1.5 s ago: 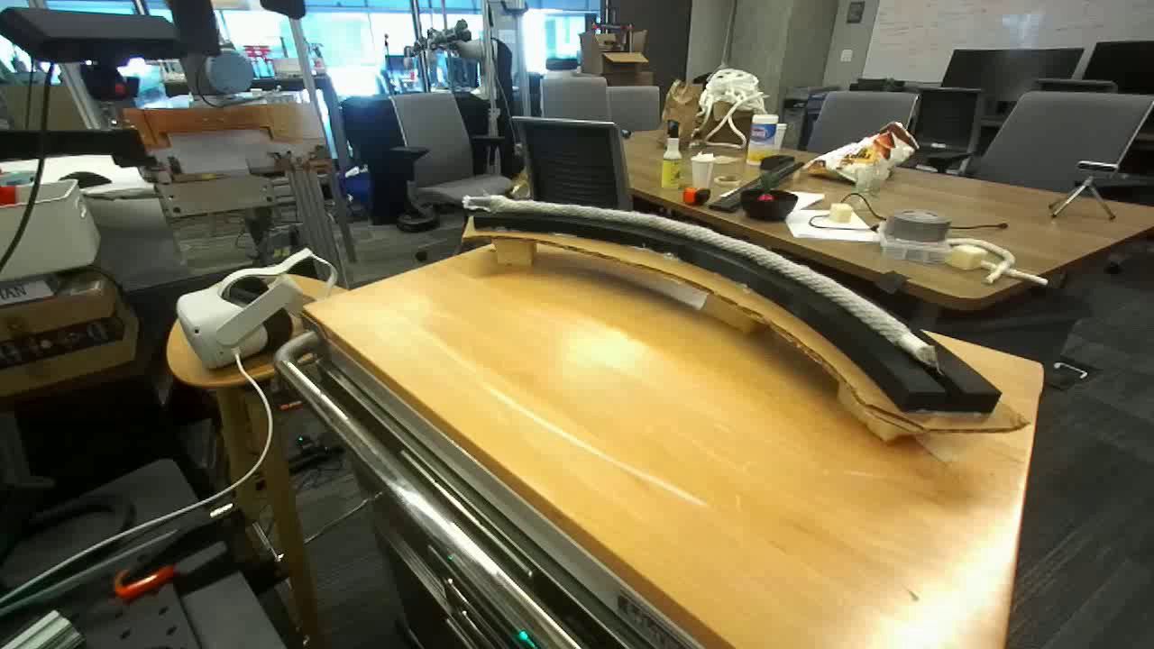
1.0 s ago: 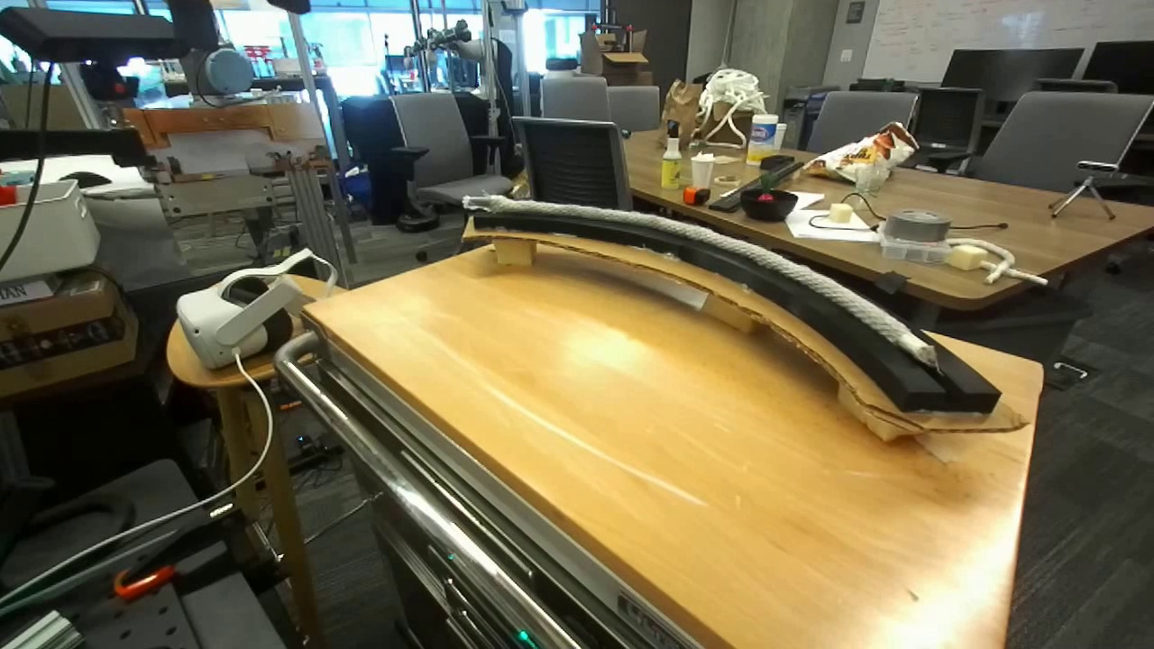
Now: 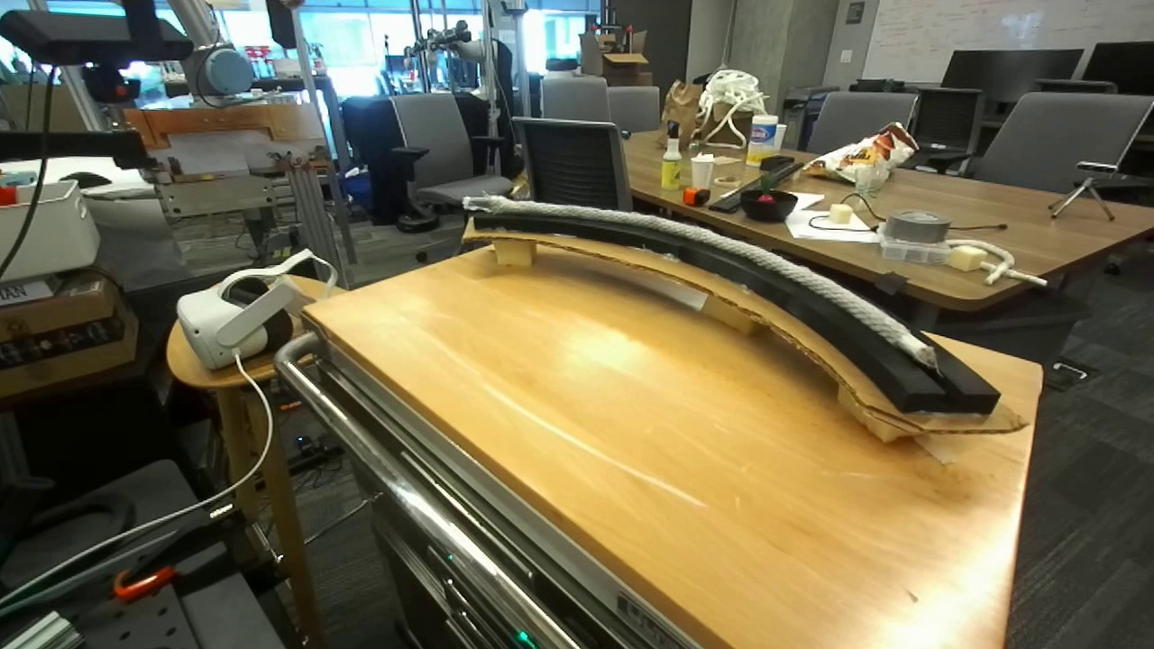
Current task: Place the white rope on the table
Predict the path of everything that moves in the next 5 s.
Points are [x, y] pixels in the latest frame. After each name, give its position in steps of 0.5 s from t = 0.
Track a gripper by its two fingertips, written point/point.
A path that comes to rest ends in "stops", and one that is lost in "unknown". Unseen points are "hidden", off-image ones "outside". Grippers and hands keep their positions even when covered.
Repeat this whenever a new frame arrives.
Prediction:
gripper: [284, 42]/[159, 48] [220, 72]/[71, 62] [153, 66]/outside [173, 62]/[18, 47] outside outside outside outside outside [508, 95]/[446, 103] [506, 101]/[445, 109]

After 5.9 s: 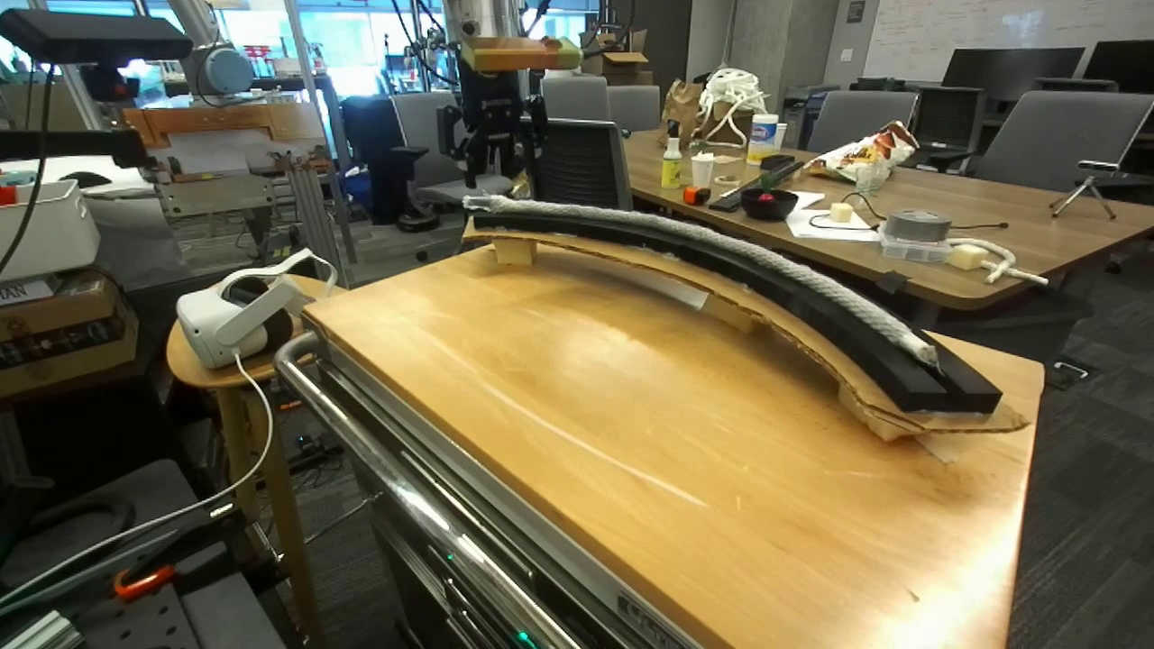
white rope: [728, 249] [728, 249] [728, 249] [728, 249] [735, 250] [708, 242] [669, 233] [674, 236] [668, 239] [664, 241] [655, 242]
gripper: [530, 178]/[475, 189] [521, 185]/[471, 197] [514, 197]/[480, 204] [513, 206]/[494, 210] [509, 208]/[505, 209] [484, 166]/[479, 166] [440, 168]/[433, 166] [465, 194]/[459, 193] [457, 238]/[451, 238] [451, 273]/[444, 275] [420, 207]/[379, 229]

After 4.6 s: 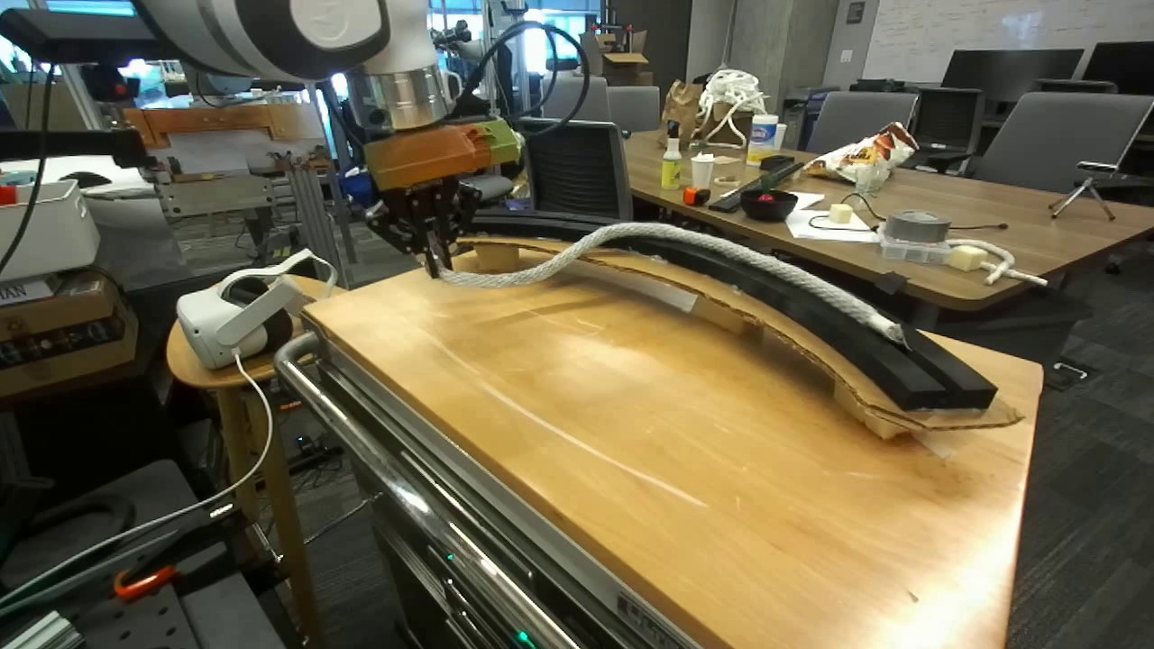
gripper: [445, 271]/[435, 275] [416, 171]/[370, 197] [428, 88]/[365, 120] [443, 62]/[395, 92] outside/[588, 26] [627, 16]/[582, 46] [711, 90]/[643, 119] [757, 90]/[682, 125] [750, 176]/[682, 193] [763, 236]/[714, 243] [756, 262]/[734, 263]

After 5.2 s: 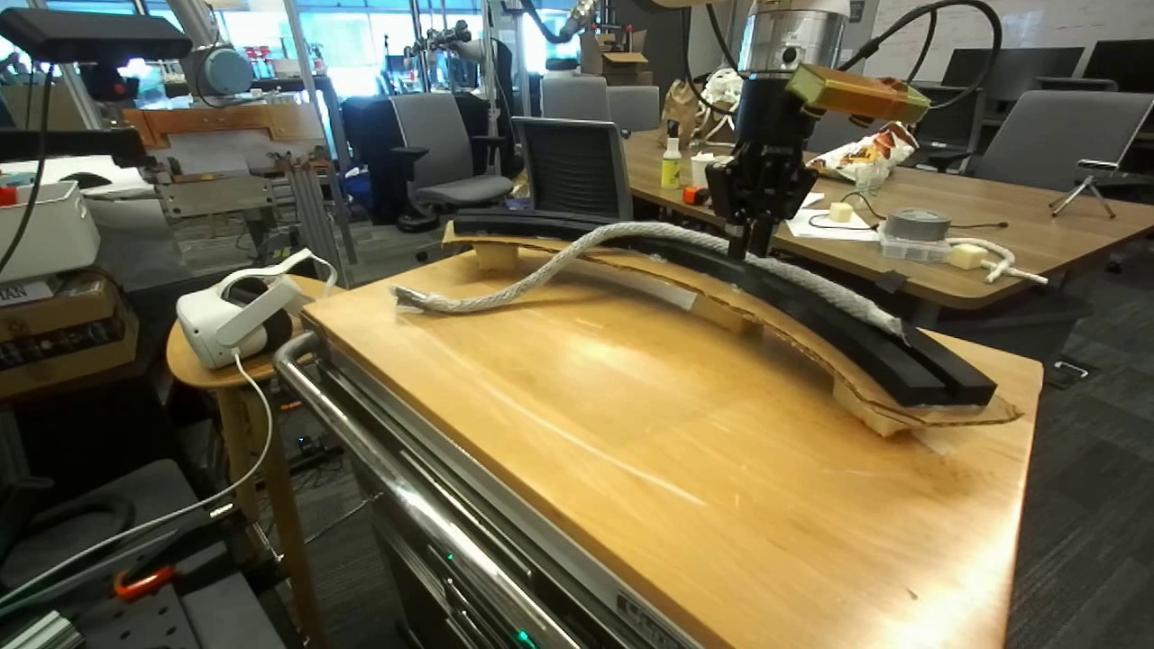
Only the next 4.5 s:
white rope: [653, 242] [654, 240] [654, 241] [653, 242] [681, 240] [645, 256] [599, 274] [620, 305] [638, 332] [638, 332]
gripper: [757, 261]/[737, 262] [764, 264]/[722, 265] [765, 262]/[735, 263] [756, 265]/[749, 265] [794, 244]/[786, 245] [794, 223]/[785, 224] [691, 308]/[682, 307] [683, 376]/[673, 375] [774, 424]/[720, 422] [808, 405]/[687, 413]

